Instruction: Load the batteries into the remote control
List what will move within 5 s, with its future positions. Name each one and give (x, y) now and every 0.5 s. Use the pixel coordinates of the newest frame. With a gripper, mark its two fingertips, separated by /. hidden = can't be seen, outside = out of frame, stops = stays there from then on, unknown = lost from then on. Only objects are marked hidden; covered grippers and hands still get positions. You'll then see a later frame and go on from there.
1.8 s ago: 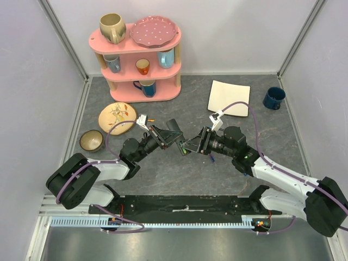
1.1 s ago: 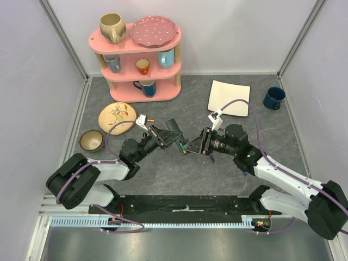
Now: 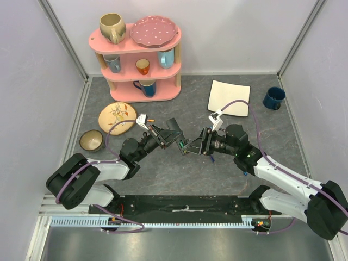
black remote control: (178, 136) (169, 143) (162, 153) (160, 159) stops
green battery: (183, 148) (172, 154) (164, 166) (163, 172) stops
robot's left gripper: (182, 132)/(182, 131) (172, 139)/(172, 138) (166, 149)/(166, 149) (165, 155)/(165, 155) stops
robot's right gripper: (183, 148)/(188, 148) (199, 132)/(208, 130) (196, 154)/(207, 150) (183, 151)/(195, 146) (180, 145)/(192, 139) (185, 143)/(195, 138) (183, 143)/(193, 138) (183, 141)/(191, 137) (184, 141)/(190, 138) (191, 138)/(198, 139) (202, 135)/(207, 141)

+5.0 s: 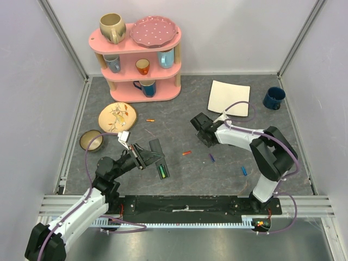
black remote control: (159, 159) (159, 159) (159, 159) (159, 159) (160, 159) (160, 159) (160, 159) (161, 158) (163, 154) (166, 150) (167, 147)
green battery: (162, 171) (162, 171) (162, 171) (162, 171) (163, 171) (163, 171) (163, 171) (164, 170) (166, 166) (169, 162) (172, 159)
black battery: hidden hidden hidden hidden hidden hidden hidden hidden (200, 139) (188, 150) (179, 159)
robot's left gripper: (164, 154)/(164, 154) (163, 154)/(164, 154) (164, 154)/(164, 154) (164, 154)/(164, 154) (164, 155)/(164, 155) (164, 155)/(164, 155) (164, 154)/(164, 154) (165, 154)/(165, 154) (167, 148)/(167, 148) (172, 144)/(172, 143) (171, 142)/(171, 142)
robot's right gripper: (202, 135)/(207, 141) (203, 136)/(208, 142) (200, 135)/(208, 143) (194, 127)/(206, 129) (203, 144)/(209, 141) (202, 141)/(207, 139) (202, 141)/(203, 141) (202, 143)/(202, 143) (203, 140)/(203, 140) (186, 155)/(186, 155) (178, 161)/(178, 161)

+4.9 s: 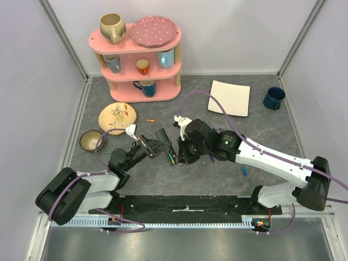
black battery: (179, 159) (177, 159) (175, 160) (173, 160) stops
robot's right gripper: (178, 160)/(178, 160) (176, 161)/(176, 161) (175, 161)/(175, 161) (174, 162)/(174, 162) (174, 161)/(174, 161) (173, 159)/(173, 159) stops

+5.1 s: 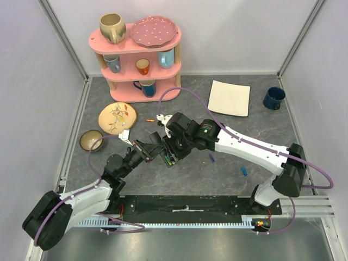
black remote control: (163, 150) (163, 150) (166, 153) (171, 152) stops
green battery: (168, 161) (169, 162) (170, 165) (173, 164) stops
black battery: (171, 159) (172, 160) (173, 164) (177, 163) stops
robot's left gripper: (166, 145)/(166, 144) (166, 145)/(166, 145) (170, 149)/(170, 148) (175, 148)/(175, 147) (178, 149)/(178, 148) (178, 148)/(178, 147) (178, 148)/(178, 147) (177, 148)/(177, 147) (177, 147)/(177, 147) (178, 149)/(178, 148) (178, 150)/(178, 149)
robot's right gripper: (170, 159)/(175, 156) (169, 157)/(174, 154) (179, 147)/(186, 142) (183, 160)/(190, 154) (181, 164)/(186, 158) (181, 167)/(185, 161) (180, 168)/(183, 162) (179, 166)/(182, 162) (178, 166)/(181, 162) stops

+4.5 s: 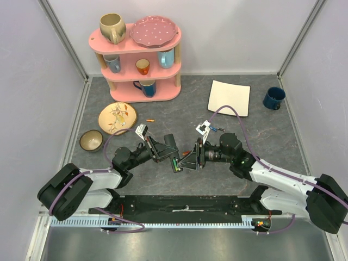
black remote control: (173, 153) (173, 154) (172, 154) (172, 154) (172, 153) (172, 153) (172, 153) (170, 155) (166, 158) stops
green battery: (175, 165) (175, 166) (175, 166) (175, 166) (175, 166) (175, 166) (175, 166) (172, 168) (169, 170) stops
black battery: (178, 164) (178, 165) (177, 165) (177, 165) (177, 165) (177, 166) (177, 166) (175, 168) (171, 170) stops
robot's left gripper: (178, 149)/(178, 149) (178, 150)/(178, 149) (178, 150)/(178, 149) (177, 149)/(177, 149) (177, 149)/(177, 149) (177, 149)/(177, 149) (177, 149)/(177, 149) (175, 150)/(175, 149) (171, 154)/(171, 154) stops
robot's right gripper: (178, 164)/(180, 161) (177, 164)/(180, 160) (177, 168)/(180, 165) (175, 167)/(176, 166) (173, 165)/(176, 163) (174, 163)/(175, 162) (174, 163)/(178, 161) (195, 132)/(205, 129) (228, 140)/(241, 141) (227, 140)/(239, 141) (226, 139)/(237, 140)

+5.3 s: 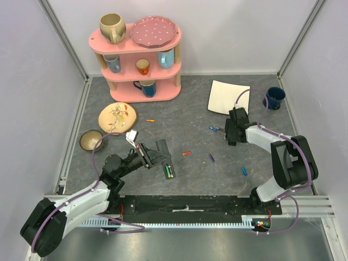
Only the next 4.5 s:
black remote control: (165, 159) (166, 159) (166, 159) (167, 159) (170, 155) (174, 148) (175, 147) stops
green battery: (168, 172) (168, 172) (168, 172) (169, 172) (172, 167) (177, 159) hidden hidden hidden hidden
black battery: (171, 171) (171, 171) (171, 171) (172, 171) (175, 167) (179, 159) hidden hidden hidden hidden
black battery cover: (232, 142) (232, 142) (232, 142) (231, 146) (223, 143) (210, 142) (198, 148) (186, 155) (182, 157) (181, 157)
robot's left gripper: (170, 155)/(170, 155) (170, 155)/(170, 154) (170, 155)/(170, 154) (171, 155)/(171, 155) (174, 152)/(174, 151) (180, 143)/(180, 143) stops
robot's right gripper: (227, 138)/(237, 140) (228, 138)/(237, 140) (229, 139)/(237, 140) (229, 140)/(236, 141) (222, 132)/(229, 132) (207, 139)/(214, 137) (189, 153)/(196, 149) (182, 156)/(189, 152) (180, 156)/(187, 151) (179, 156)/(186, 152)

